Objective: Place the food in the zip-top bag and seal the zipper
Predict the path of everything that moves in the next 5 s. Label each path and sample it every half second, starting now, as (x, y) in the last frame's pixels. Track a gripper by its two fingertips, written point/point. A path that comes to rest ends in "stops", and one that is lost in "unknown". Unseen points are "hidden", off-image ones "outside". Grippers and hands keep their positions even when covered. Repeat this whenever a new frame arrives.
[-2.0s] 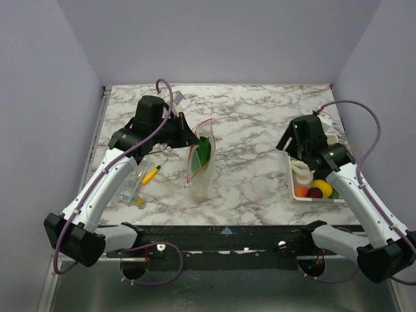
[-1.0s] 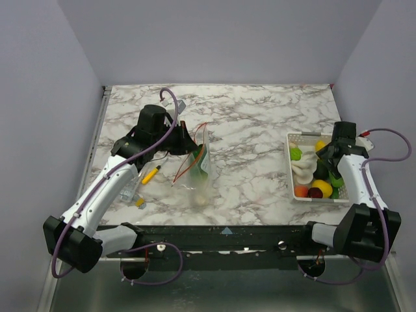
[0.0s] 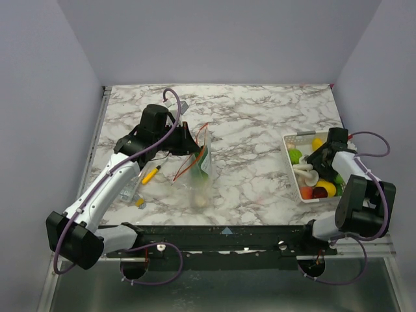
clear zip-top bag: (198, 167) (198, 167) (198, 167) (198, 167) (193, 169) (188, 171) (186, 172) (188, 171) (191, 171) (190, 172) (199, 170)
leafy green vegetable: (200, 172) (200, 172) (200, 172) (200, 172) (194, 172) (188, 172) (185, 172) (187, 171) (189, 170) (188, 172) (201, 171)
dark green avocado: (322, 169) (290, 163) (252, 155) (215, 148) (212, 146) (213, 144) (213, 147) (210, 154) (207, 161) hidden hidden
light green gourd: (335, 174) hidden hidden hidden hidden hidden (324, 170) stops
robot's left gripper: (200, 149)/(200, 149) (201, 149)/(201, 149) (201, 149)/(201, 149) (202, 149)/(202, 149) (181, 143)/(181, 143) (195, 153)/(195, 153) (204, 149)/(204, 149) stops
robot's right gripper: (312, 165)/(322, 176) (314, 158)/(325, 169) (317, 134)/(329, 144) (215, 157)/(226, 153) (206, 147)/(213, 144) (212, 150)/(218, 148) (203, 168)/(214, 164) (202, 176)/(212, 164) (216, 169)/(226, 156) (206, 169)/(216, 155) (209, 173)/(231, 160)

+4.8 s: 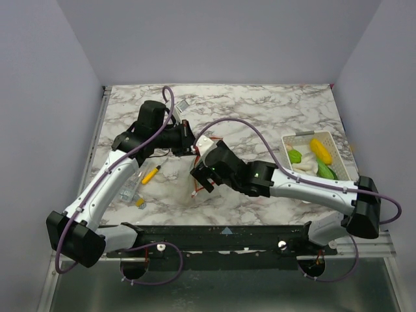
clear zip-top bag: (196, 171) (203, 169) (205, 166) (203, 163) (201, 161) (200, 160) (196, 163) (193, 165) (196, 163) stops
leafy green vegetable: (196, 172) (205, 169) (207, 167) (208, 166) (208, 164) (209, 165) (202, 166) (195, 167) (194, 164) (197, 162) (198, 162)
dark green avocado: hidden (206, 187) (204, 186) (202, 184) (200, 182) (199, 182) (194, 185) (189, 187) (193, 187) stops
robot's left gripper: (207, 151)/(207, 151) (207, 149)/(207, 149) (207, 149)/(207, 149) (207, 150)/(207, 150) (205, 149)/(205, 149) (192, 146)/(195, 145) (181, 157)/(187, 157) (179, 158)/(185, 158) (187, 153)/(187, 153) (192, 148)/(192, 148) (192, 149)/(192, 149)
robot's right gripper: (202, 177)/(219, 159) (217, 171)/(237, 171) (214, 172)/(227, 175) (216, 168)/(229, 172) (212, 161)/(212, 161) (199, 153)/(199, 153) (196, 155)/(196, 155) (195, 155)/(195, 155) (211, 144)/(221, 144) (275, 139)/(288, 144) (314, 173)/(325, 183)

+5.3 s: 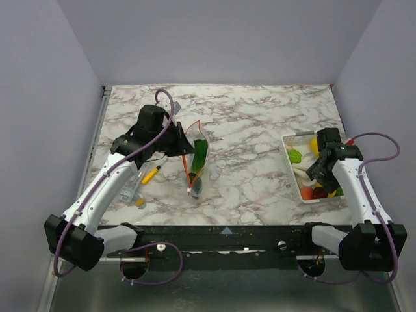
dark red plum: (320, 193) (318, 192) (318, 190) hidden (281, 136) (222, 152) (196, 156) (198, 154) hidden hidden hidden
robot's right gripper: (315, 180)/(327, 191) (313, 186)/(323, 195) (316, 187)/(320, 191) (323, 169)/(328, 173) (279, 137)/(282, 140) (213, 163)/(215, 164) (196, 157)/(198, 157) (200, 160)/(204, 161) (200, 161)/(208, 164) (223, 149)/(233, 152) (286, 147)/(295, 155)

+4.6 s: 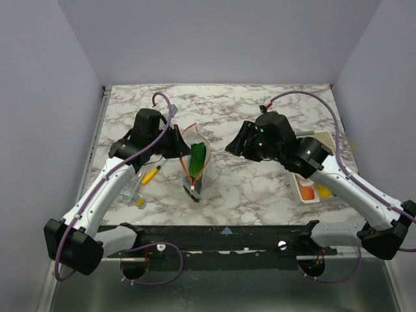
light green gourd: hidden hidden (324, 168) hidden hidden hidden hidden (326, 155) (318, 143) (264, 136) (205, 147)
robot's right gripper: (228, 147)/(238, 151) (290, 150)/(299, 158) (320, 157)/(327, 169) (322, 156)/(325, 171) (322, 159)/(320, 174) (319, 162)/(317, 172) (322, 161)/(320, 171) (327, 159)/(324, 169) (342, 139)/(345, 149) (252, 134)/(259, 136) (189, 148)/(198, 144)

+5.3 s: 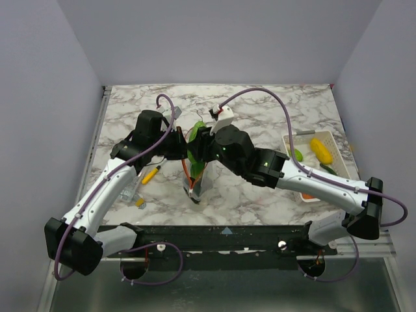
light green gourd: (196, 142) (199, 169) (202, 175) stops
orange-red peach: (307, 192) (307, 192) (307, 192) (307, 192) (307, 192) (307, 192) (307, 192) (307, 192) (313, 184) (315, 158) (241, 148)
robot's right gripper: (188, 144)/(199, 141) (192, 161)/(208, 156) (195, 165)/(213, 161) (223, 144)/(241, 145) (302, 144)/(319, 156) (311, 174)/(320, 184) (304, 184)/(315, 195) (301, 188)/(313, 198) (312, 180)/(320, 188) (314, 154)/(323, 161) (220, 148)/(231, 146)

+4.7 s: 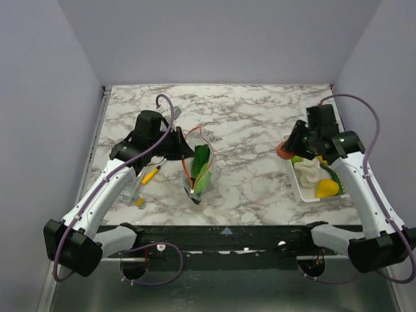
orange-red peach: (285, 150) (218, 148) hidden hidden (204, 157) stops
robot's right gripper: (285, 148)/(294, 152) (191, 151)/(202, 146) (197, 154)/(207, 149) (192, 151)/(212, 142) (218, 139)/(238, 135) (303, 140)/(318, 150) (329, 169)/(338, 182) (323, 176)/(332, 189) (324, 174)/(331, 186) (333, 174)/(334, 174) (326, 168)/(336, 184)

